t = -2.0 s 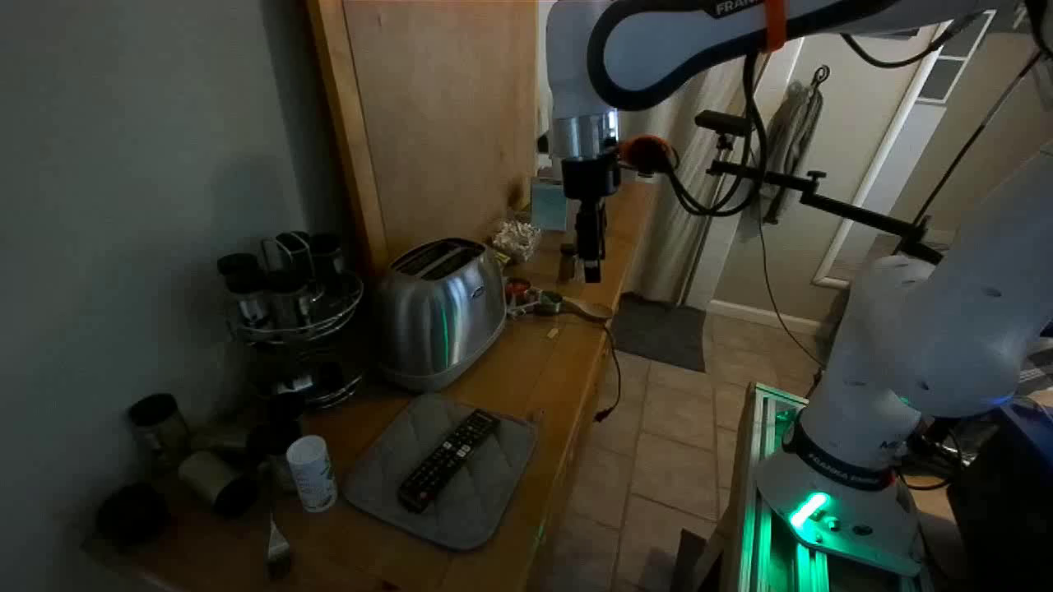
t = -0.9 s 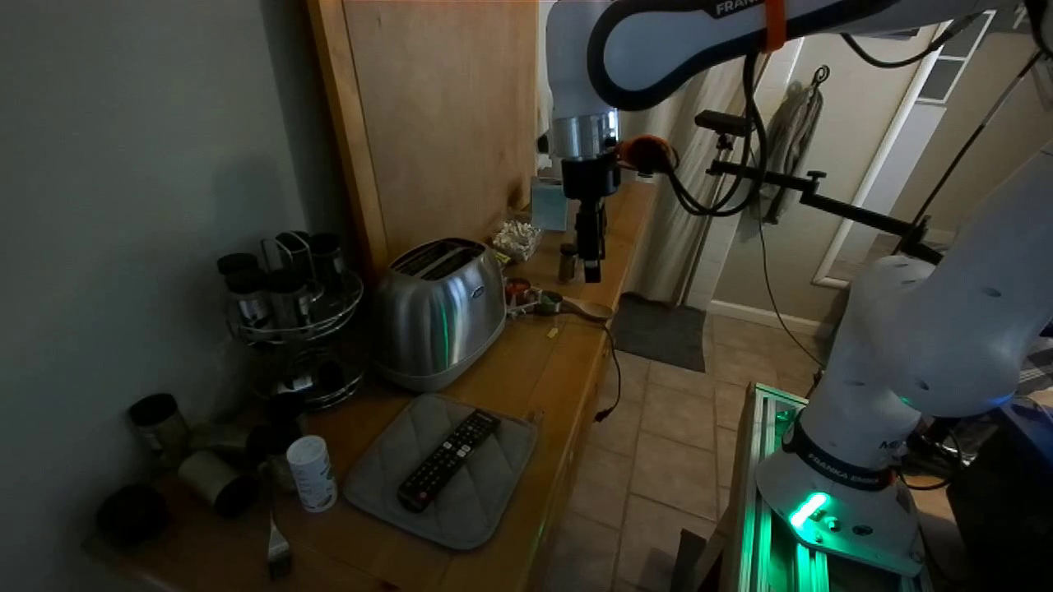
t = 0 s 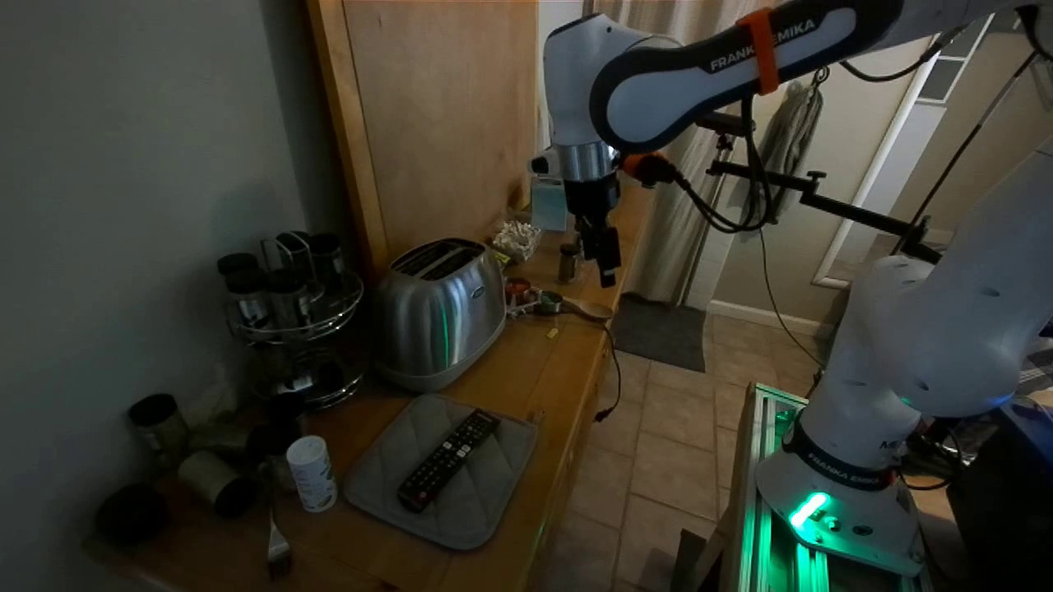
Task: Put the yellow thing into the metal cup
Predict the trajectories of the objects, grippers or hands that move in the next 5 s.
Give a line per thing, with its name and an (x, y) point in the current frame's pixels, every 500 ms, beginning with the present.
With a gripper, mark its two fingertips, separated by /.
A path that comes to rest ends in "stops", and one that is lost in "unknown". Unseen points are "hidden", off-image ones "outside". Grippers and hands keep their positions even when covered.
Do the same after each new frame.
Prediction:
gripper: (591, 258)/(606, 283) (562, 275)/(590, 297) (542, 292)/(573, 313) (541, 293)/(573, 314) (539, 302)/(576, 318) (531, 313)/(567, 327) (540, 318)/(561, 327) (542, 324)/(563, 332) (546, 330)/(558, 335) stops

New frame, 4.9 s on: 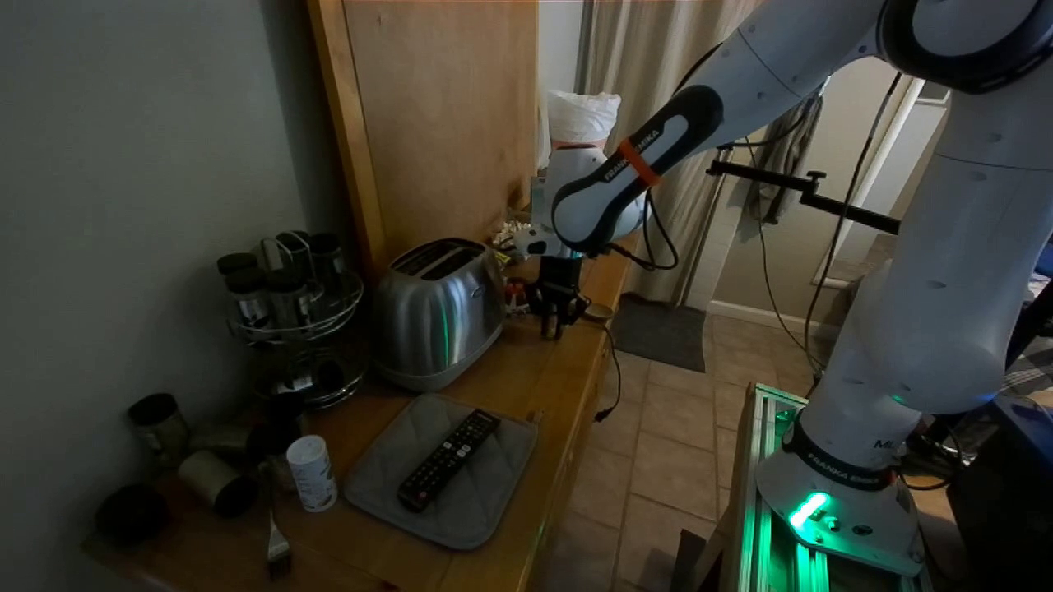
gripper: (546, 332)/(558, 337) (547, 334)/(555, 337) (549, 334)/(552, 336) (549, 331)/(553, 332) (550, 322)/(553, 323) (544, 291)/(547, 292) (538, 279)/(540, 280) (527, 272)/(530, 274) (499, 263)/(502, 265) (505, 263)/(508, 264) (495, 268)/(498, 269)

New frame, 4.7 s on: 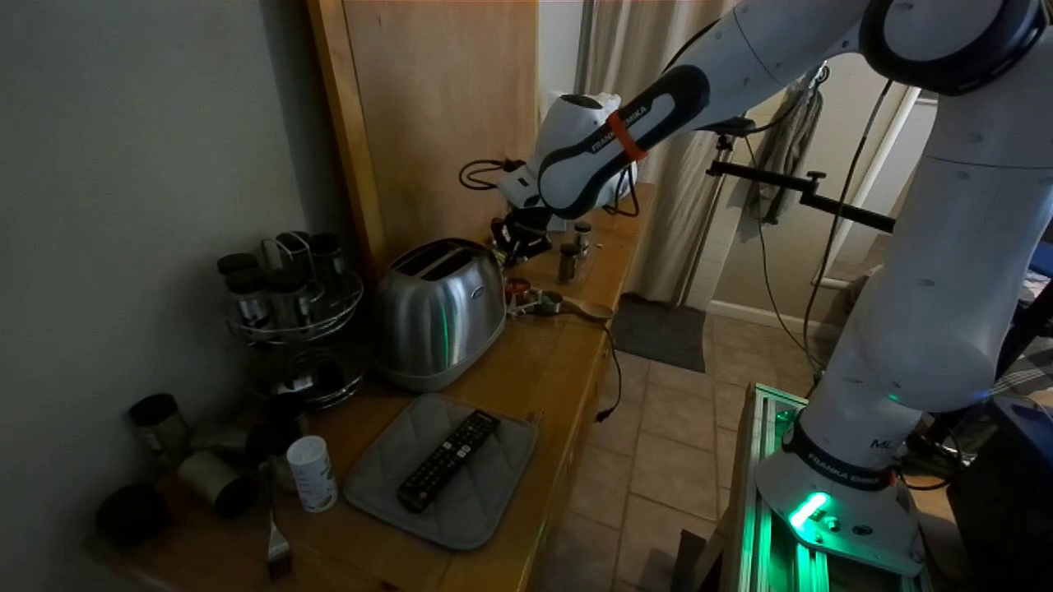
gripper: (506, 264)/(509, 265) (491, 267)/(493, 268) (487, 269)/(490, 271) (480, 274)/(483, 276) (476, 275)/(486, 280) (466, 261)/(494, 278) (460, 254)/(493, 277) (454, 259)/(486, 283) stops

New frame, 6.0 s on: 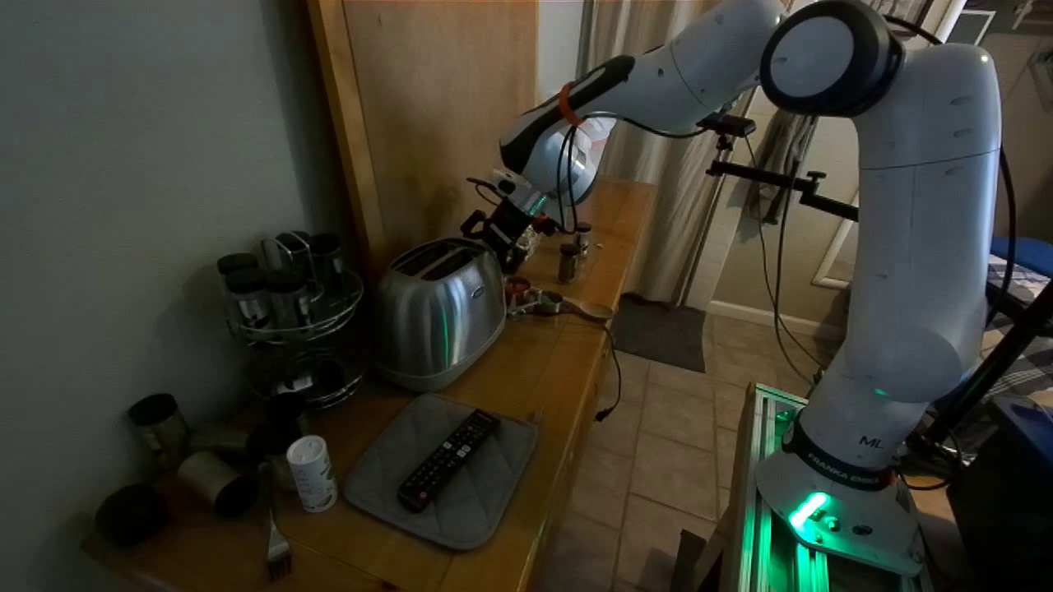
gripper: (462, 257)/(488, 282) (462, 255)/(487, 282) (465, 258)/(491, 284) (474, 256)/(500, 281) (468, 256)/(495, 280) (462, 261)/(488, 285) (462, 262)/(488, 286) (468, 261)/(494, 284) (473, 256)/(498, 278) (499, 234)/(524, 252) (524, 194)/(543, 214)

